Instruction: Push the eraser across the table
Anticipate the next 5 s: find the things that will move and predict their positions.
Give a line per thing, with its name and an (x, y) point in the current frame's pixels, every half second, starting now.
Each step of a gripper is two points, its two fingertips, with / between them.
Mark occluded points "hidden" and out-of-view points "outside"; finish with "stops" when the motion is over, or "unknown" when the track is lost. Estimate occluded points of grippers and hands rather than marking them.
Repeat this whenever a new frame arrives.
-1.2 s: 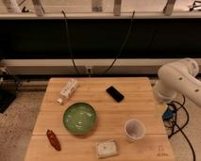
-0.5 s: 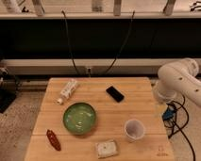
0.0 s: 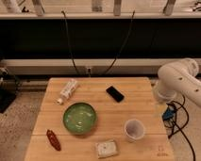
robot's right gripper: (156, 117)/(151, 94) (156, 115)/(151, 92) (154, 108)/(148, 86) (149, 101)/(144, 81) (147, 98)/(142, 78) (145, 96)/(141, 77) (144, 95)/(139, 76) (143, 95)/(139, 76) (142, 95)/(138, 76) (142, 94)/(138, 76) (140, 90)/(138, 81)

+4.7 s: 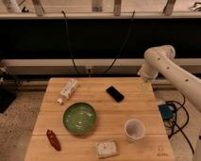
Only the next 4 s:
black eraser: (115, 94) (115, 94) (115, 94) (115, 94) (115, 94) (115, 94) (115, 94) (115, 94) (109, 94)
robot's right gripper: (141, 93)/(138, 78) (140, 89)/(138, 82) (137, 87)/(137, 86) (136, 89)/(136, 88) (133, 91)/(133, 90) (130, 92)/(129, 91) (127, 93)/(126, 92) (123, 95)/(122, 94) (115, 98)/(114, 97)

